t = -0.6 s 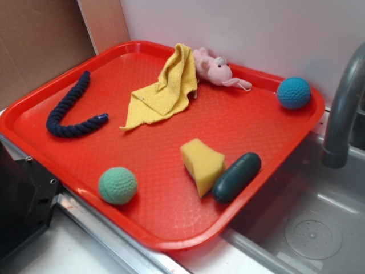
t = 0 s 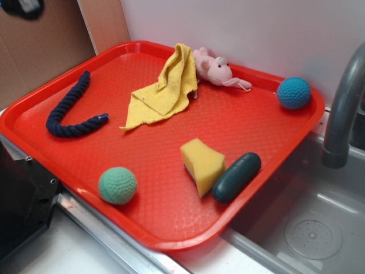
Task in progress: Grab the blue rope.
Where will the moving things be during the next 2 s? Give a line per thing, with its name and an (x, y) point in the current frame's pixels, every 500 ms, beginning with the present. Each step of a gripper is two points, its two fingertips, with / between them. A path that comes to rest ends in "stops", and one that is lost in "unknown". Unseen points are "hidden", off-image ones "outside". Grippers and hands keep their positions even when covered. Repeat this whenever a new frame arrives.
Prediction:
robot's right gripper: outside/(24, 16) (8, 89)/(48, 88) (33, 121)/(70, 120) (44, 126)/(74, 126) (53, 116)/(69, 117)

